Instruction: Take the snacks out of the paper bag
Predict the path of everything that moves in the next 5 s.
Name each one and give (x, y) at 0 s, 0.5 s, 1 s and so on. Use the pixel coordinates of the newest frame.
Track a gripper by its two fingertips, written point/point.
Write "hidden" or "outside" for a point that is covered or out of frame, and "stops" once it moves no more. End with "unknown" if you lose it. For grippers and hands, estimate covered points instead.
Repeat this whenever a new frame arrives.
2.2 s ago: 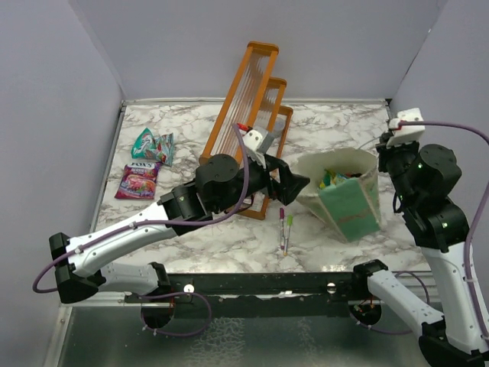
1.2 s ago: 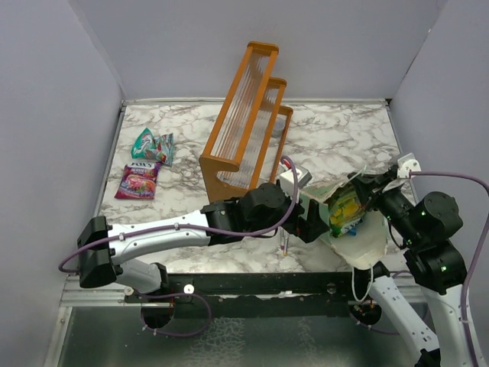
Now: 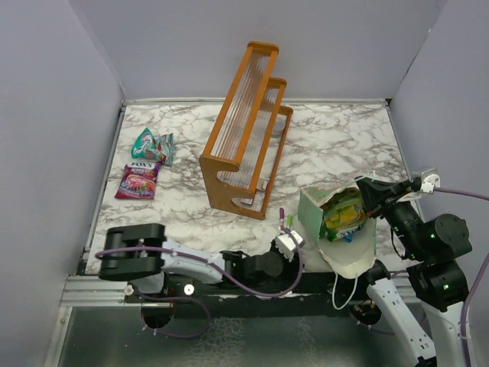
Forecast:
green paper bag: (339, 226) (336, 227) (345, 210) (344, 212) (344, 214) (342, 215) (339, 212) (337, 210) stops
yellow-green snack packet: (343, 215) (341, 213) (347, 204) (346, 205) (346, 207) (346, 208) (349, 208) (348, 207) (346, 205) (340, 201) (335, 197)
robot's left gripper: (295, 255)/(303, 264) (310, 230)/(317, 235) (310, 211)/(317, 215) (284, 223)/(298, 235) (295, 210)/(310, 228) (330, 221)/(336, 228) (324, 204)/(337, 219) (328, 188)/(347, 204) (339, 198)/(342, 201) (341, 205)/(341, 205) (323, 189)/(324, 189)
robot's right gripper: (357, 176)/(358, 176) (360, 178)/(361, 178) (359, 180)/(360, 180) (351, 182)/(352, 181) (346, 183)/(347, 182) (353, 182)/(354, 182) (357, 185)/(358, 184) stops

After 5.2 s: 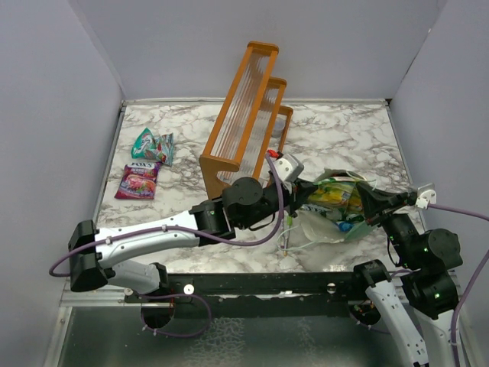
yellow-green snack packet: (333, 196) (291, 129) (244, 96) (192, 122) (154, 153) (154, 166) (158, 170) stops
robot's left gripper: (317, 185)/(317, 186) (291, 147)/(291, 147) (211, 62)/(211, 62) (139, 95)/(139, 95) (144, 139)/(144, 139) (145, 150)/(145, 150) (129, 161)/(141, 154) (133, 143)/(154, 131) (219, 127)/(238, 128) (316, 198)/(331, 223) (333, 197)/(334, 220)

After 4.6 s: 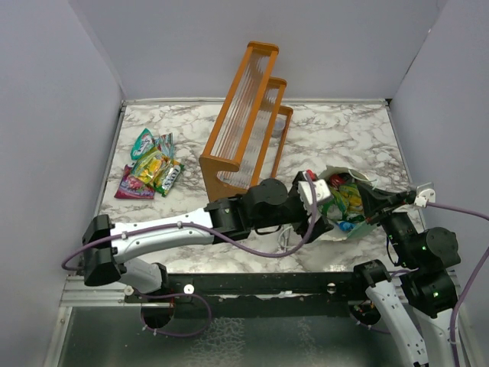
green snack packet: (332, 202) hidden hidden hidden hidden (333, 197) (330, 187) (321, 173) (272, 107) (125, 102) hidden
robot's left gripper: (320, 197)/(333, 226) (334, 190)/(334, 213) (331, 185)/(329, 207) (338, 190)/(332, 210) (332, 195)/(331, 198) (326, 192)/(326, 193) (326, 181)/(326, 182) (318, 169)/(319, 169) (240, 88)/(241, 88) (127, 105)/(127, 105) (136, 128)/(136, 128)

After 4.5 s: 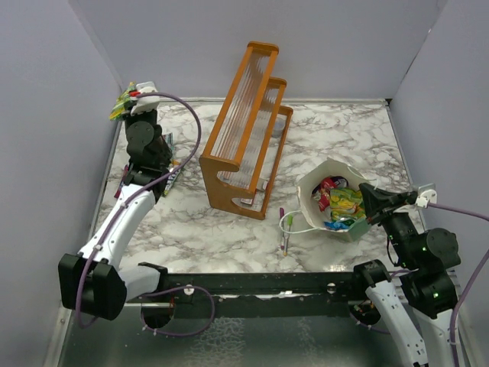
green paper bag: (335, 200) (336, 199) (337, 198) (337, 197) (337, 197) (335, 200) (323, 211) (319, 215) stops
green snack packet: (125, 102) hidden hidden (166, 139) (175, 141) (190, 130) (198, 133) stops
yellow-green snack packet: (346, 204) (346, 204) (346, 204) (346, 204) (346, 204) (345, 205) (334, 204) hidden hidden (318, 207) (317, 207)
robot's left gripper: (128, 102)/(129, 102) (136, 128)/(137, 128) (141, 128)/(148, 129) (127, 117)/(147, 113) (160, 89)/(181, 88) (253, 122)/(268, 134) (288, 171)/(298, 188) (296, 225)/(303, 243) (284, 222)/(293, 237) (300, 232)/(305, 239) (324, 224)/(329, 231)
robot's right gripper: (362, 183)/(363, 182) (361, 182)/(362, 182) (360, 181)/(361, 181) (360, 182)/(361, 181) (360, 182)/(361, 181) (356, 181)/(357, 180) (326, 204)/(326, 203) (325, 224)/(326, 223) (311, 239)/(312, 238) (320, 229)/(320, 228) (321, 222)/(322, 222)

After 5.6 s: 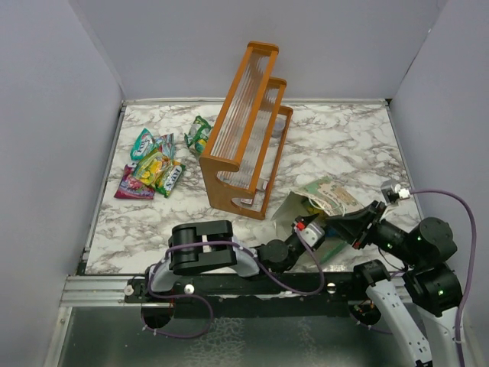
green paper bag: (318, 219) (317, 219) (316, 219) (316, 219) (317, 218) (320, 215) (324, 210) stops
yellow-green snack packet: (315, 207) hidden hidden hidden hidden (326, 215) (314, 213) (289, 191) (238, 111) (210, 123) (183, 134)
robot's left gripper: (320, 214)/(330, 223) (316, 216)/(326, 224) (321, 218)/(330, 224) (316, 200)/(336, 208) (325, 201)/(328, 202) (325, 206)/(325, 206) (313, 209)/(314, 209) (291, 184)/(291, 185) (214, 83)/(214, 83) (139, 108)/(140, 108) (156, 121)/(157, 121)
robot's right gripper: (326, 218)/(327, 217) (328, 216)/(328, 216) (326, 215)/(326, 214) (326, 215)/(327, 214) (327, 215)/(328, 214) (342, 204)/(343, 204) (347, 199)/(348, 198) stops

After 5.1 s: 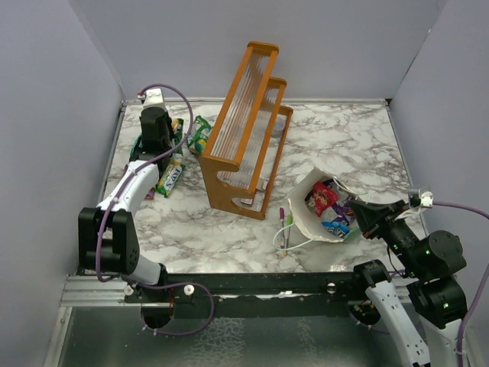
green paper bag: (325, 207) (325, 207) (325, 207) (325, 206) (321, 215) (317, 224) (313, 231) stops
yellow-green snack packet: (175, 137) (177, 142) (179, 146) (180, 151) stops
robot's left gripper: (162, 123)/(162, 123) (159, 122)/(173, 119) (164, 91)/(179, 88) (275, 153)/(283, 157) (314, 199)/(322, 206) (284, 218)/(293, 226) (280, 243)/(288, 253) (298, 251)/(303, 258) (313, 239)/(317, 243) (310, 234)/(312, 237) (310, 232)/(316, 237)
robot's right gripper: (351, 200)/(351, 200) (351, 200)/(351, 200) (350, 200)/(351, 200) (350, 200)/(351, 200) (337, 210)/(338, 209) (323, 241)/(323, 240) (311, 255)/(311, 254) (315, 242)/(316, 241) (315, 242)/(315, 242) (315, 237)/(316, 236) (316, 236)/(316, 236)

